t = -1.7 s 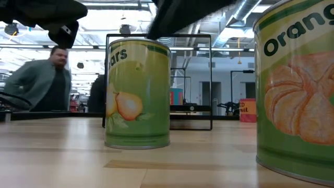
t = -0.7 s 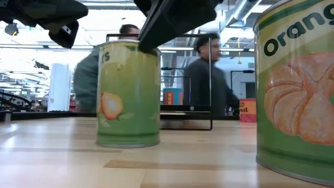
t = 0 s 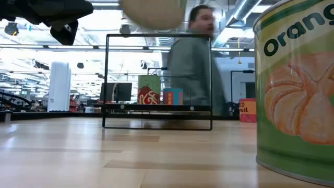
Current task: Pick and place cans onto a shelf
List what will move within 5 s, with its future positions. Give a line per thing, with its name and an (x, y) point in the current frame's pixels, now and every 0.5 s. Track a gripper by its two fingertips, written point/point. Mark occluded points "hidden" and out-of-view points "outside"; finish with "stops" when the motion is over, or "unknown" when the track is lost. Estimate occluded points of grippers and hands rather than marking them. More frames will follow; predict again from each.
green pears can: (154, 1) (162, 31) (169, 60) (175, 85) (174, 88) (172, 92) stops
robot's left gripper: (92, 8)/(91, 7) (121, 28)/(120, 28) (123, 43)/(123, 43) (124, 57)/(124, 57) (126, 57)/(126, 57) (126, 56)/(126, 56) stops
robot's right gripper: outside outside (183, 48)/(183, 48) (176, 77)/(176, 77) (175, 79)/(175, 79) (173, 82)/(173, 82) (173, 83)/(173, 83) (172, 83)/(172, 82) (170, 76)/(169, 75) (187, 40)/(187, 40) (241, 9)/(241, 10)

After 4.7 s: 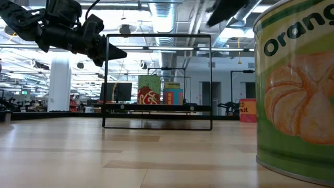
green oranges can: (305, 90) (304, 89) (303, 88) (302, 87) (280, 58) (258, 30) (226, 56) (196, 83) (184, 88) (181, 91) (181, 92)
robot's right gripper: (205, 28)/(205, 28) (279, 23)/(277, 30) (304, 11)/(295, 40) (309, 29)/(300, 55) (270, 51)/(269, 52) (252, 11)/(252, 11) (234, 44)/(234, 44) (202, 76)/(202, 76) (189, 81)/(189, 81) (186, 81)/(188, 82) (194, 66)/(195, 66)

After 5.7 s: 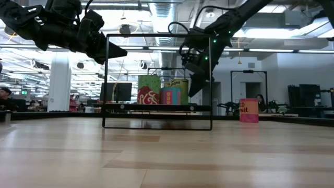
green oranges can: (179, 92) (176, 92) (173, 92) stops
pink mixed fruit can: (249, 110) (249, 110) (249, 110) (249, 110) (249, 110) (249, 110) (249, 110) (229, 95) (190, 76) (176, 84) (177, 83)
robot's right gripper: (191, 96)/(191, 96) (191, 94)/(191, 94) (185, 91)/(185, 91) (190, 82)/(190, 82) (236, 84)/(236, 84) (247, 101)/(250, 99) (247, 105)/(248, 104) (233, 81)/(233, 81) (194, 62)/(194, 62) (177, 69)/(176, 69) (180, 66)/(180, 66)

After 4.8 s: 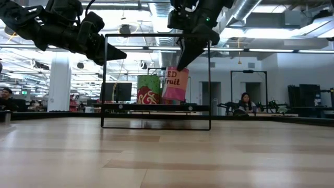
pink mixed fruit can: (175, 84) (178, 82) (175, 81) (173, 80) (173, 79) (174, 81) (173, 85) (169, 89) stops
robot's right gripper: (178, 70)/(178, 70) (183, 68)/(183, 68) (183, 68)/(182, 68) (182, 68)/(181, 68) (181, 67)/(180, 67) (181, 68)/(179, 68) (181, 68)/(178, 68) (178, 76)/(175, 76) (177, 78)/(173, 77) (176, 78)/(172, 76) (185, 57)/(180, 55)

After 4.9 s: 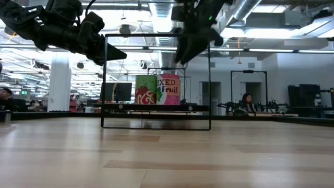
robot's left gripper: (126, 56)/(126, 56) (126, 55)/(126, 55) (123, 45)/(123, 45) (113, 35)/(113, 35) (114, 36)/(114, 36) (105, 39)/(105, 39) (95, 42)/(95, 42) (93, 51)/(93, 51) stops
robot's right gripper: (181, 66)/(175, 64) (203, 47)/(203, 47) (216, 48)/(215, 48) (226, 54)/(226, 54) (236, 54)/(236, 54) (237, 53)/(237, 53) (243, 58)/(243, 58) (244, 61)/(244, 61) (245, 66)/(245, 66) (245, 71)/(246, 72) (252, 38)/(252, 38)

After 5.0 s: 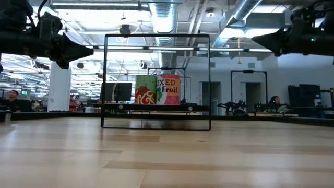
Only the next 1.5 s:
robot's right gripper: (252, 38)/(252, 38) (253, 68)/(253, 69) stops

